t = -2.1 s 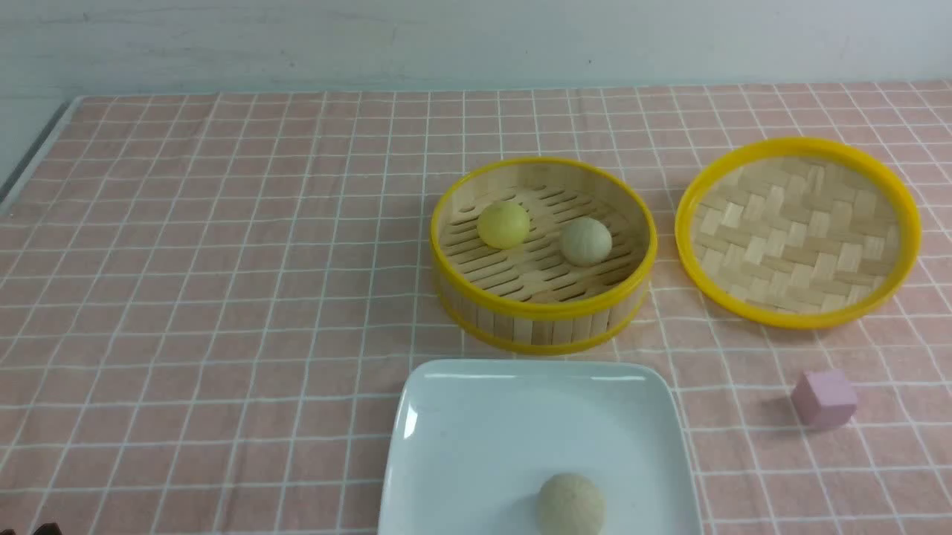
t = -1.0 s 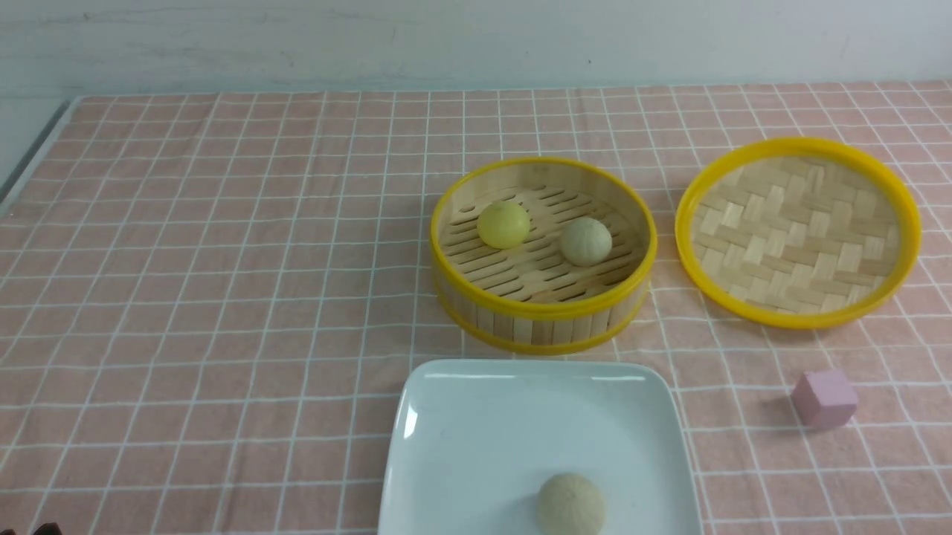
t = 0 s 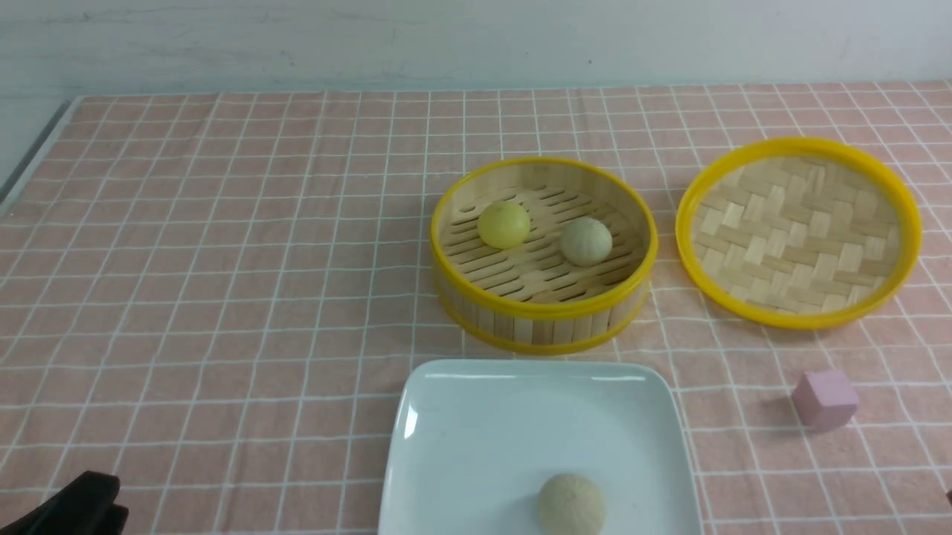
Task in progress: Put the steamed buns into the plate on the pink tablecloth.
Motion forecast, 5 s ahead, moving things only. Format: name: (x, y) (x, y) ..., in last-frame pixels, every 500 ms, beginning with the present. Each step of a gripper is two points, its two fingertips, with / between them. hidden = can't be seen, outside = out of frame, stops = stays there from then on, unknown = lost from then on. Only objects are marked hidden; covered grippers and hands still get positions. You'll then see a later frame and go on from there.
yellow steamed bun: (504, 224) (504, 224) (504, 224) (504, 224) (504, 224) (504, 224) (504, 224) (504, 224) (504, 224) (504, 216) (501, 175)
off-white steamed bun: (585, 241) (585, 241) (585, 241) (585, 241) (598, 198) (616, 312) (617, 421) (613, 431) stops
robot's left gripper: (113, 510)/(105, 484) (95, 472)/(101, 468) (180, 530)/(181, 530) (188, 511)/(191, 510) (187, 509)/(191, 508) (186, 508)/(192, 506) (181, 479)/(188, 476) (171, 471)/(175, 469) (295, 279)/(296, 279) (477, 191)/(514, 187) (491, 207)/(524, 213)
robot's right gripper: outside outside (785, 429)/(785, 429) (595, 236)/(617, 227) (587, 229)/(594, 226) (638, 301)/(641, 300) (597, 422)/(636, 405) (938, 323)/outside outside outside outside

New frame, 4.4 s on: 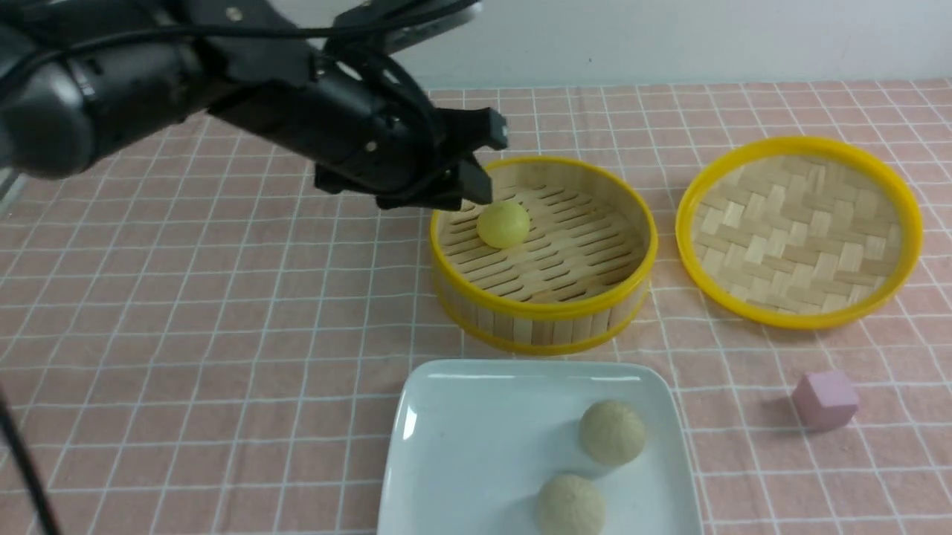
yellow steamed bun: (504, 224) (502, 183) (499, 141) (501, 221) (507, 380) (509, 449) stops
robot's left gripper: (463, 200)/(489, 194) (486, 193)/(522, 199) (512, 194)/(514, 195) (441, 239)/(443, 240) (502, 422)/(515, 426) (484, 365)/(538, 382) (481, 366)/(535, 383) (482, 359)/(526, 374) (506, 335)/(507, 335) (292, 350)/(292, 350) (288, 389)/(288, 389)

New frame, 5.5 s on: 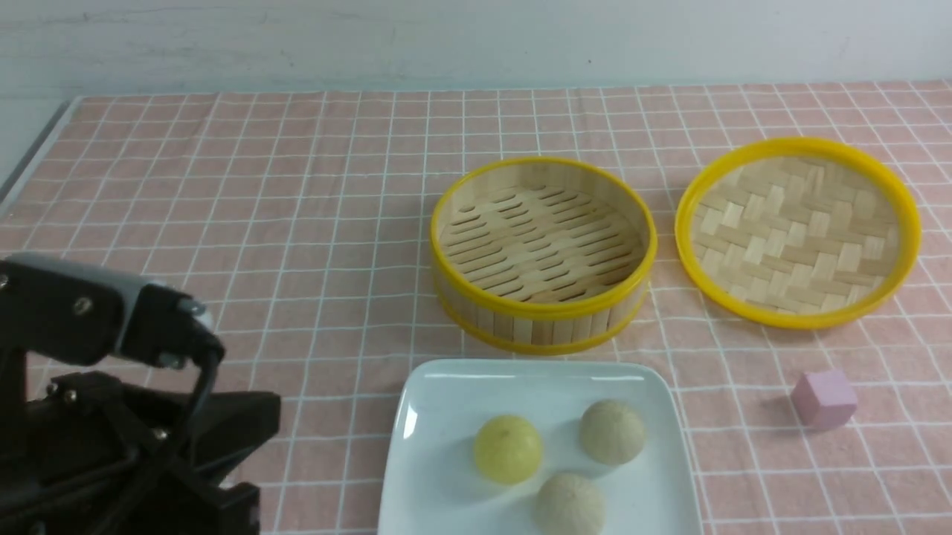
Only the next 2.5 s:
robot's left gripper: (267, 411)/(270, 412) (56, 522)/(61, 521) outside stops

